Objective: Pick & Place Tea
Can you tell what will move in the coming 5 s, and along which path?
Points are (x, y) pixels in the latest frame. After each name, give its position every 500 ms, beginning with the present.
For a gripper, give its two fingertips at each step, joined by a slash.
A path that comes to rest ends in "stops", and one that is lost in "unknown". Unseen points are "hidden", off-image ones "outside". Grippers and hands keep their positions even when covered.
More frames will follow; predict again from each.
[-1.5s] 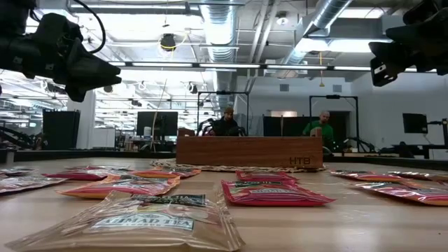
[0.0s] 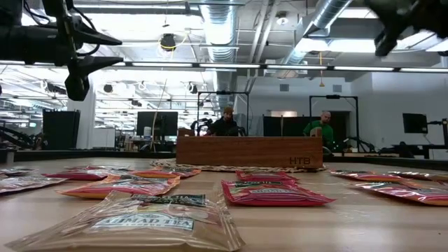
tan tea packet: (419, 176) (419, 176) (419, 176) (419, 176) (419, 176) (419, 176) (419, 175) (416, 173) (411, 170) (404, 153) (343, 98)
robot's left gripper: (123, 59)/(121, 45) (118, 64)/(115, 49) (115, 74)/(112, 59) (115, 74)/(113, 60) (114, 80)/(111, 66) (113, 82)/(111, 67) (113, 81)/(111, 67) (111, 80)/(108, 65) stops
robot's right gripper: outside (380, 38)/(376, 46) (390, 67)/(387, 74) (412, 98)/(401, 110) (417, 135)/(394, 139) (419, 170)/(392, 167) (421, 181)/(393, 176) (403, 179)/(385, 175) (396, 178)/(394, 178) (398, 154)/(398, 154) (330, 81)/(330, 81)

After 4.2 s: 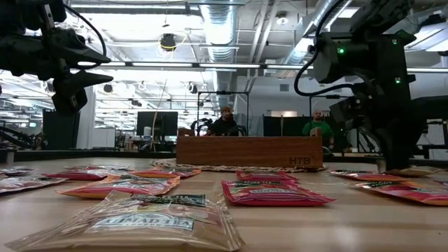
tan tea packet: (410, 169) (400, 141) (305, 69) (287, 95) (287, 106) (290, 117) (291, 126) (294, 131) (294, 132) stops
robot's right gripper: (398, 174)/(398, 174) (388, 131)/(388, 131) (304, 65)/(304, 65) (288, 90)/(288, 90) (287, 100)/(287, 100) (291, 111)/(291, 111) (290, 117)/(290, 117) (296, 124)/(296, 124) (293, 125)/(293, 124) (295, 128)/(294, 123) (296, 109)/(295, 104)

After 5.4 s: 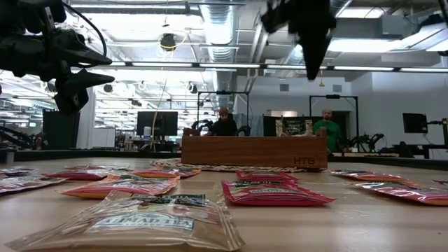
robot's right gripper: (313, 77)/(314, 75) (389, 12)/(380, 23) outside outside outside outside outside outside outside outside outside

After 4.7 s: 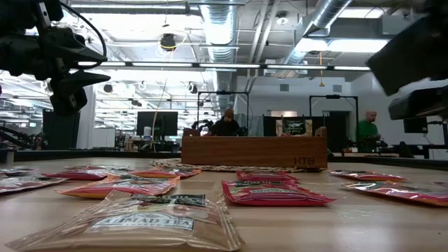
tan tea packet: hidden hidden (405, 4) (330, 42) (287, 73) (298, 101) (304, 109) (299, 106) (295, 115) (297, 123) (296, 128)
robot's right gripper: outside outside outside (302, 31)/(302, 31) (277, 59)/(277, 59) (285, 83)/(285, 83) (296, 94)/(296, 94) (289, 90)/(289, 90) (288, 99)/(288, 99) (287, 105)/(287, 105) (288, 106)/(288, 106)

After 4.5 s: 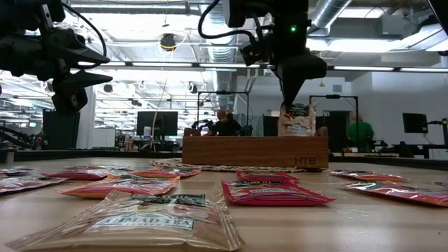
tan tea packet: (297, 123) (296, 128) (295, 132) stops
robot's left gripper: (109, 81)/(106, 66) (109, 81)/(106, 66) (109, 81)/(106, 66) (109, 81)/(106, 66) (109, 81)/(107, 65) (107, 71)/(102, 55) (106, 68)/(101, 52) (113, 73)/(111, 60) (111, 107)/(112, 101) (112, 135)/(109, 136) (110, 142)/(105, 143)
robot's right gripper: (287, 105)/(287, 105) (288, 106)/(288, 106) (286, 108)/(285, 106) (289, 82)/(286, 81) (277, 27)/(271, 31) outside/(326, 8) (379, 36)/(378, 45) (327, 36)/(329, 42) (321, 15)/(320, 25) (325, 3)/(321, 15) (326, 4)/(322, 15)

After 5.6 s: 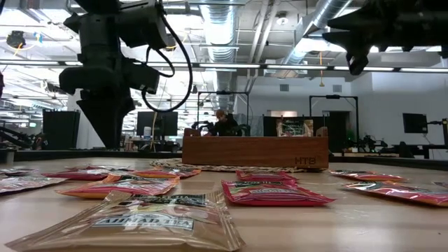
tan tea packet: (100, 168) (100, 168) (102, 166) (139, 129) (177, 92) (203, 68) (230, 44) (229, 46) (228, 48) stops
robot's left gripper: (115, 148)/(111, 148) (109, 162)/(104, 162) (113, 169)/(108, 170) (114, 167)/(114, 167) (182, 87)/(182, 87) (227, 41)/(227, 41) (230, 40)/(230, 40) (231, 40)/(231, 40) (228, 43)/(228, 43) (228, 44)/(228, 44) (231, 38)/(231, 40)
robot's right gripper: (327, 24)/(322, 34) (328, 22)/(323, 32) (328, 22)/(324, 32) (328, 22)/(324, 33) (324, 23)/(320, 35) (289, 6)/(285, 27) (247, 18)/(248, 41) (230, 23)/(231, 44) (232, 32)/(233, 42) (233, 40)/(234, 41) (245, 49)/(245, 49)

